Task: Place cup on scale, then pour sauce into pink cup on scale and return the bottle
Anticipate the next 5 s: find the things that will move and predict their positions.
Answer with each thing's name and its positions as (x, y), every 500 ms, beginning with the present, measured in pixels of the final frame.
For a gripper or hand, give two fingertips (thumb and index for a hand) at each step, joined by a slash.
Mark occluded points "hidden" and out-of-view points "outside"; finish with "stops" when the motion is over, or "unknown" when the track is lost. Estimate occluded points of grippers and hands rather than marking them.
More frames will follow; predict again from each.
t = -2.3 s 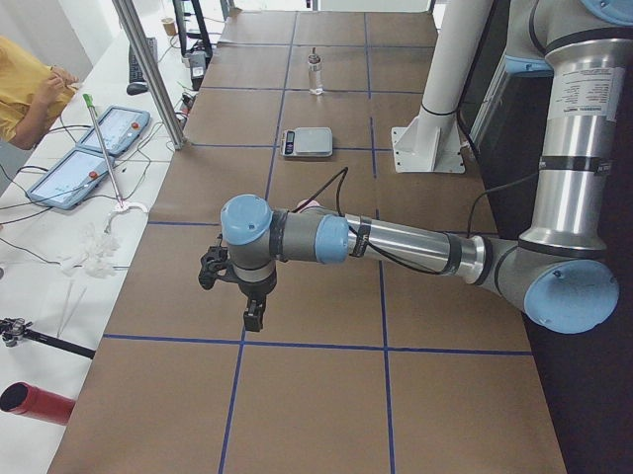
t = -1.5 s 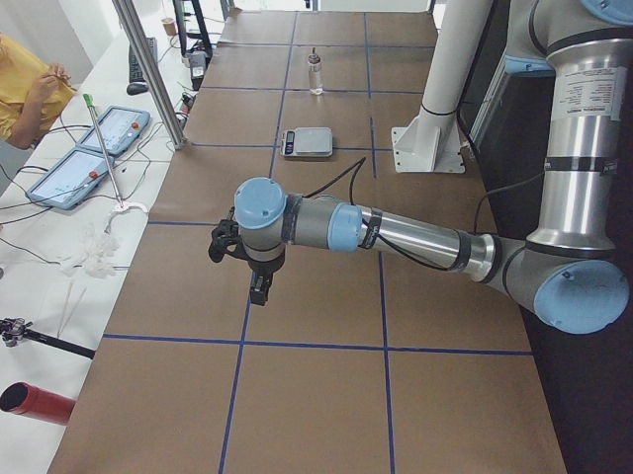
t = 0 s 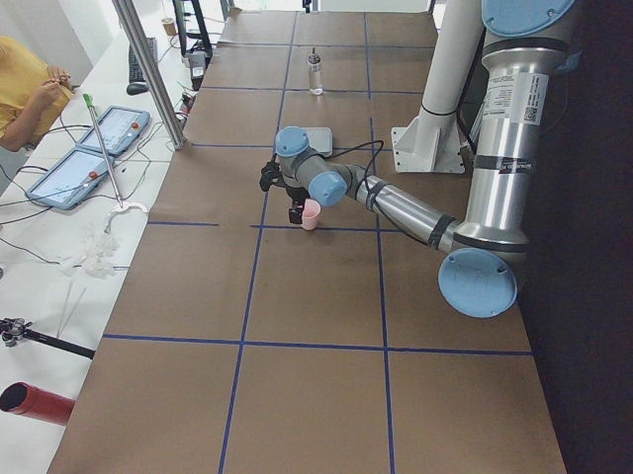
pink cup: (311, 214) (311, 214) (311, 214) (309, 205) (305, 171) (303, 146) (307, 139) (311, 132) (313, 129) (311, 129) (307, 129)
hand on the left: (55, 81)/(63, 86) (57, 81)/(64, 86) (58, 81)/(65, 85) (59, 81)/(66, 85) (57, 80)/(64, 84) (58, 80)/(64, 85) (63, 84)/(70, 89) (69, 88)/(75, 94) stops
hand on the right: (64, 81)/(72, 87) (65, 80)/(73, 86) (65, 80)/(73, 85) (66, 80)/(74, 86) (67, 84)/(76, 88) (69, 86)/(78, 88) (72, 85)/(80, 84) (74, 85)/(82, 80) (75, 84)/(83, 79) (76, 85)/(84, 82) (77, 86)/(85, 88)
robot's left gripper: (300, 222)/(308, 199) (303, 228)/(311, 207) (308, 230)/(315, 210) (310, 227)/(315, 215) (305, 198)/(306, 197) (309, 141)/(309, 140) (312, 129)/(312, 128) (315, 133)/(315, 132) (315, 134)/(315, 134) (315, 137)/(315, 131) (317, 126)/(317, 118)

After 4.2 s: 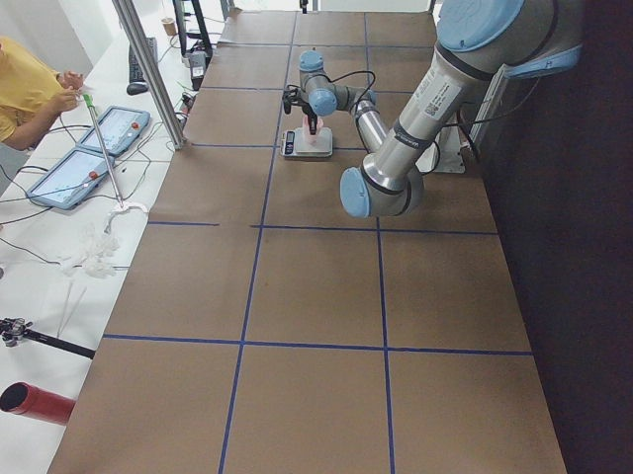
hand on the right: (75, 84)/(83, 79) (76, 85)/(84, 85) (77, 87)/(85, 90) (76, 86)/(83, 88) (75, 84)/(82, 86) (58, 70)/(61, 68) (33, 48)/(30, 40) (15, 34)/(8, 21) (35, 52)/(33, 44) (54, 69)/(57, 68) (70, 84)/(77, 87)
robot's left gripper: (315, 135)/(315, 134) (316, 132)/(316, 125) (317, 125)/(317, 117) (308, 126)/(308, 117) (302, 128)/(302, 119) (296, 137)/(296, 127) (293, 142)/(294, 132) (294, 147)/(295, 138) stops
robot's right gripper: (307, 13)/(304, 9) (307, 14)/(303, 9) (306, 26)/(304, 22) (320, 37)/(319, 36) (332, 50)/(332, 47) (332, 68)/(332, 61) (328, 73)/(329, 64) (323, 74)/(325, 64) (321, 78)/(322, 67) (319, 81)/(321, 70) (318, 83)/(320, 72)

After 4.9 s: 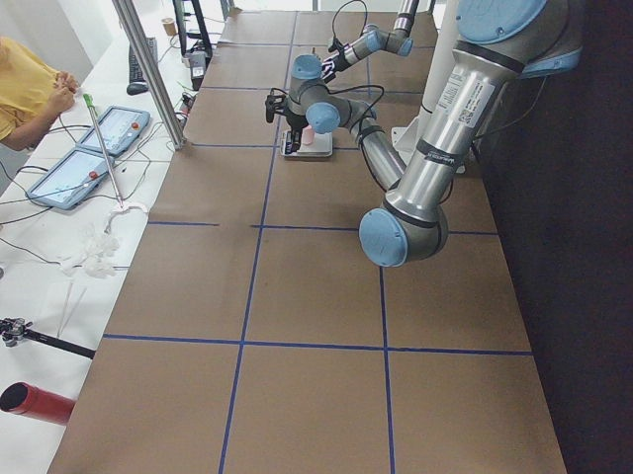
hand on the left: (66, 89)/(73, 94) (67, 89)/(74, 94) (68, 89)/(74, 94) (68, 89)/(75, 94) (68, 89)/(75, 93) (68, 88)/(76, 93) (68, 88)/(76, 93) (63, 82)/(71, 87) (57, 76)/(65, 81) (60, 83)/(68, 88) (65, 92)/(72, 97)
robot's right gripper: (318, 83)/(320, 72) (318, 85)/(319, 73) (317, 85)/(319, 73) (317, 84)/(318, 73) (314, 82)/(316, 73) (312, 81)/(313, 73) (310, 83)/(310, 74) (309, 84)/(308, 73) (308, 87)/(306, 76) (304, 92)/(302, 80) (303, 94)/(299, 79)

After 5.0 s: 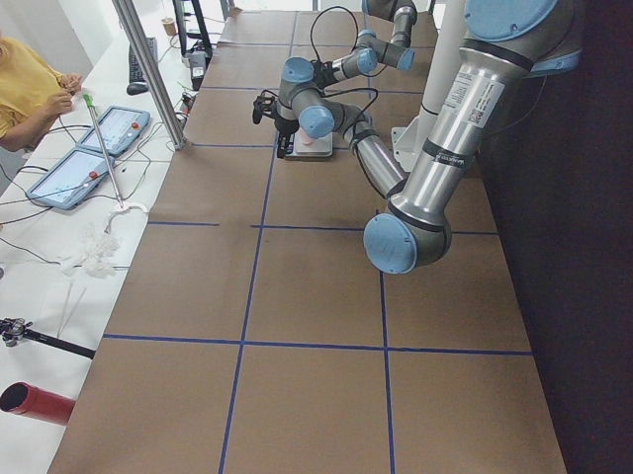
robot's left gripper: (282, 158)/(284, 148) (272, 168)/(275, 158) stops

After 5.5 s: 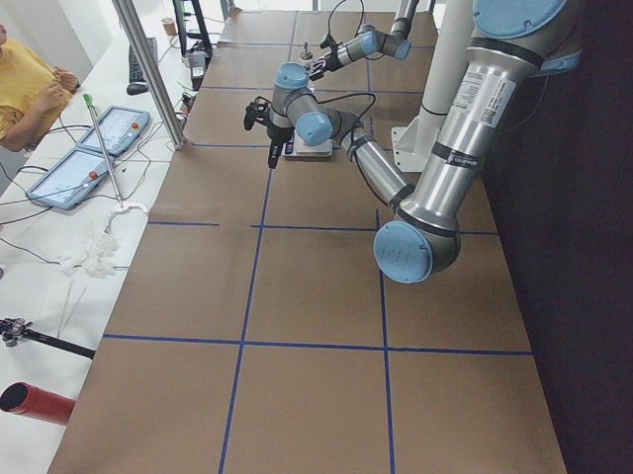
hand on the left: (57, 83)/(65, 90) (70, 94)/(77, 98) (72, 95)/(80, 100) (72, 95)/(82, 100) (72, 95)/(82, 101) (72, 93)/(82, 98) (68, 88)/(77, 93) stops
robot's left gripper: (273, 168)/(276, 158) (274, 169)/(277, 159) (274, 169)/(278, 158) (275, 168)/(278, 157) (275, 168)/(278, 157) (275, 168)/(278, 157) (275, 167)/(278, 156) (275, 166)/(279, 155) (276, 169)/(279, 158) (274, 186)/(278, 176) (238, 234)/(246, 222)
robot's right gripper: (306, 79)/(308, 72) (308, 81)/(310, 74) (308, 82)/(311, 75) (308, 83)/(311, 76) (308, 84)/(311, 77) (309, 85)/(313, 74) (317, 87)/(320, 77) (330, 80)/(332, 70) (336, 69)/(336, 58) (325, 52)/(324, 40) (311, 30)/(310, 19)

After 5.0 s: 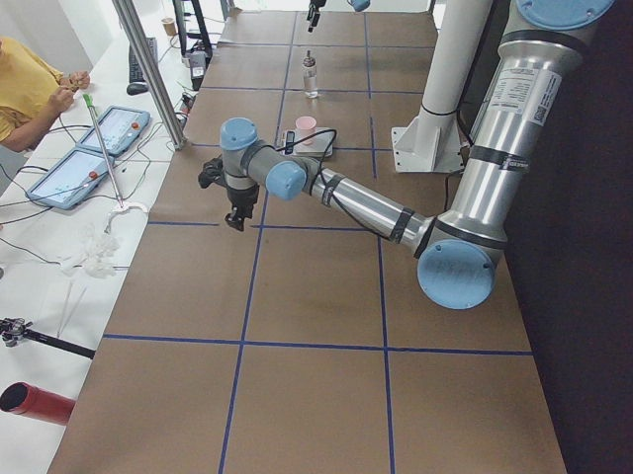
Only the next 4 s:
hand on the left: (67, 87)/(74, 91) (67, 87)/(74, 90) (66, 88)/(73, 89) (65, 88)/(72, 90) (65, 88)/(72, 90) (65, 88)/(72, 90) (66, 88)/(73, 90) (59, 85)/(67, 88) (52, 83)/(61, 87)
robot's left gripper: (233, 239)/(242, 226) (211, 277)/(221, 260) (227, 294)/(239, 264) (233, 300)/(244, 267) (238, 312)/(253, 279) (250, 329)/(261, 294) (248, 325)/(259, 291) stops
robot's right gripper: (310, 27)/(309, 17) (309, 4)/outside outside (316, 1)/outside (312, 2)/outside (312, 3)/outside (311, 7)/outside (313, 11)/(311, 2) (314, 13)/(313, 4)

